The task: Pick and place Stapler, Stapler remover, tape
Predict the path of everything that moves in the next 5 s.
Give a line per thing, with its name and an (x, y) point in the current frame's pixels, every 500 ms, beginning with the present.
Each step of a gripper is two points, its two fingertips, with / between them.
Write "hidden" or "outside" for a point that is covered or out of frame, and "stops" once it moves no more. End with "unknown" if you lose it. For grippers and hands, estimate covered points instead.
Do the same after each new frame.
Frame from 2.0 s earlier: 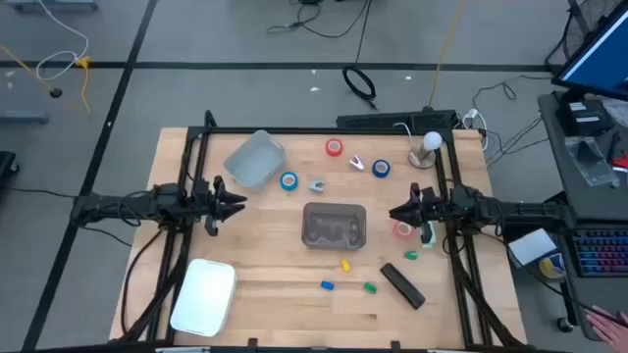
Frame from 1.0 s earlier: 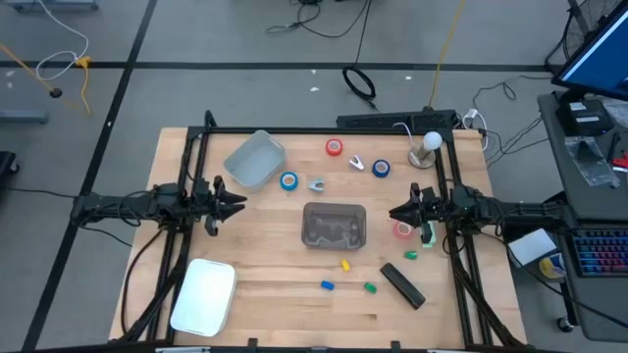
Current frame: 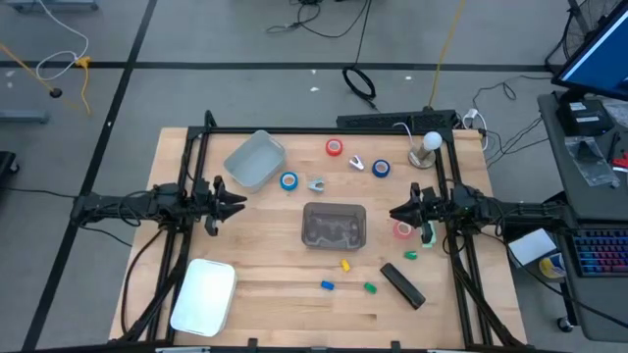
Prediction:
robot's right gripper: (389, 217)/(389, 214) (389, 216)/(389, 214) (394, 221)/(393, 220) (410, 245)/(409, 244) (448, 286)/(449, 286) (434, 294)/(434, 294) (433, 299)/(433, 297) (429, 304)/(434, 293) (422, 310)/(429, 301) (423, 309)/(429, 301) (420, 308)/(425, 298)

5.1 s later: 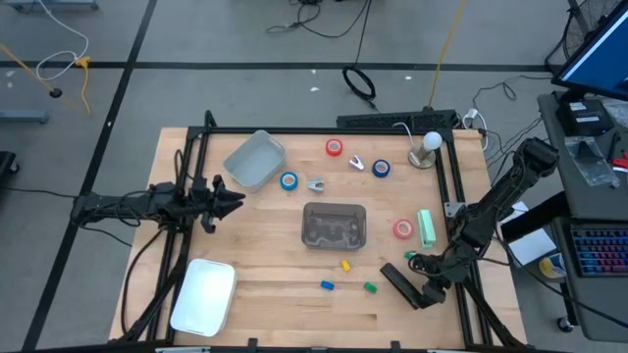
black stapler: (402, 285) (402, 285) (402, 285) (400, 286) (398, 290) (398, 292) (394, 289) (384, 270) (379, 251) (380, 245) (375, 235)
robot's left gripper: (246, 197)/(244, 203) (245, 196)/(244, 202) (246, 196)/(244, 202) (246, 196)/(244, 202) (246, 196)/(244, 201) (239, 189)/(236, 195) (225, 177)/(221, 182) (260, 183)/(258, 188) (317, 202)/(318, 209) (347, 200)/(349, 205) (346, 184)/(349, 193)
robot's right gripper: (421, 308)/(424, 298) (419, 309)/(422, 298) (413, 309)/(417, 299) (414, 307)/(416, 301) (416, 310)/(417, 305) (418, 311)/(418, 306) (416, 310)/(415, 305) (398, 290)/(396, 285) (396, 268)/(397, 262) (399, 266)/(399, 260) (389, 253)/(391, 248)

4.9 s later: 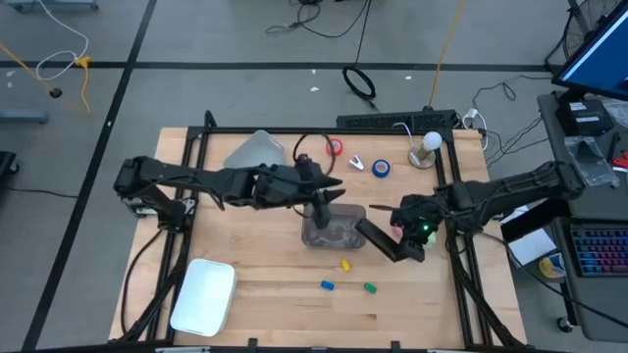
black stapler: (379, 240) (364, 222) (356, 215) (352, 213) (352, 213) (352, 213) (352, 213) (351, 213) (349, 215) (345, 216) (339, 213)
robot's left gripper: (343, 181)/(346, 189) (350, 194)/(352, 203) (344, 201)/(345, 210) (339, 200)/(340, 209) (340, 196)/(341, 205) (346, 195)/(347, 213) (349, 195)/(347, 214) (349, 194)/(346, 212) (345, 198)/(341, 213) (341, 207)/(339, 217) (340, 208)/(338, 218)
robot's right gripper: (395, 259)/(396, 253) (379, 241)/(380, 235) (368, 234)/(370, 227) (366, 233)/(368, 227) (366, 234)/(368, 227) (366, 233)/(368, 226) (365, 233)/(367, 226) (362, 232)/(364, 225) stops

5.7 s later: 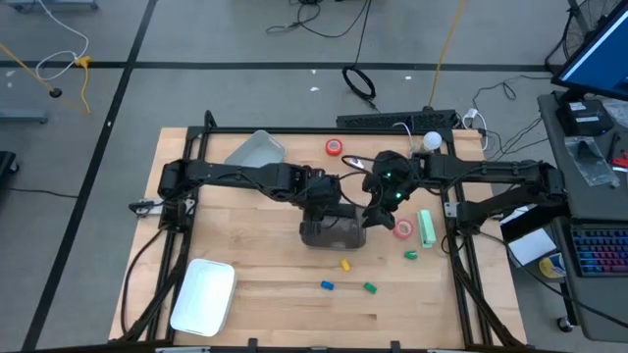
black stapler: (331, 208) (294, 170) (268, 155) (254, 149) (254, 151) (253, 153) (253, 154) (254, 155) (253, 156) (252, 157) hidden
robot's left gripper: (325, 202)/(324, 212) (287, 162)/(291, 170) (259, 150)/(265, 157) (246, 148)/(252, 154) (244, 152)/(250, 158) (243, 153)/(249, 159) (247, 155)/(252, 161) (244, 152)/(252, 160) (248, 146)/(258, 154) (286, 150)/(294, 160) (292, 170)/(298, 181)
robot's right gripper: (362, 226)/(363, 218) (364, 227)/(364, 217) (380, 215)/(380, 202) (400, 203)/(400, 190) (400, 198)/(402, 184) (400, 197)/(402, 184) (398, 197)/(400, 183) (395, 196)/(397, 182) (400, 199)/(402, 186) (402, 201)/(405, 188) (398, 198)/(399, 185)

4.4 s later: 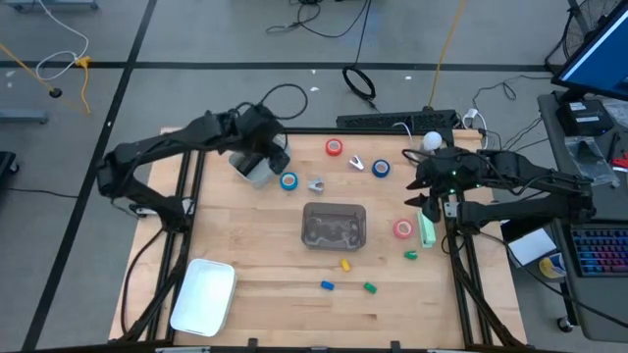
robot's left gripper: (279, 146)/(288, 155) (292, 169)/(299, 180) (283, 162)/(289, 174) (258, 158)/(262, 170) (260, 170)/(263, 181) stops
robot's right gripper: (404, 202)/(407, 190) (397, 198)/(399, 184) (408, 202)/(415, 191) (417, 209)/(430, 203) (420, 224)/(435, 220) (424, 232)/(438, 230) (426, 232)/(440, 231) (422, 238)/(437, 238) (429, 237)/(443, 236) (431, 238)/(445, 237) (426, 240)/(440, 238)

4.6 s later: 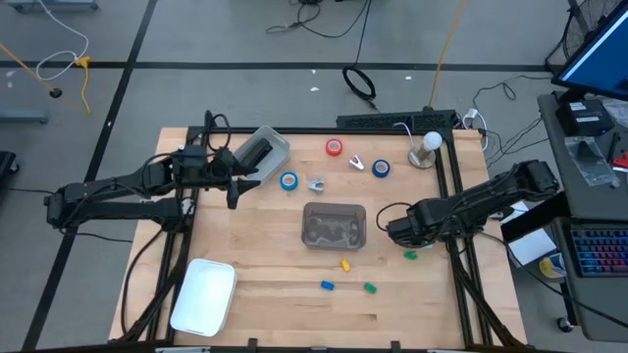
mint green stapler: (426, 227) (426, 227) (425, 228) (424, 230) (413, 205) (384, 184) (351, 165) (331, 156) (330, 160) (328, 162) (325, 167)
robot's left gripper: (259, 170)/(262, 182) (259, 170)/(262, 182) (259, 170)/(262, 182) (259, 170)/(262, 182) (261, 163)/(264, 175) (264, 155)/(266, 169) (282, 148)/(285, 164) (302, 141)/(304, 157) (320, 143)/(320, 159) (328, 146)/(326, 162) (328, 152)/(325, 168)
robot's right gripper: (429, 239)/(443, 238) (425, 241)/(439, 238) (423, 237)/(436, 235) (428, 239)/(435, 238) (422, 219)/(430, 217) (367, 183)/(372, 179) (339, 156)/(344, 150) (333, 165)/(337, 158) (335, 166)/(339, 160) (333, 171)/(337, 164) (330, 177)/(334, 170)

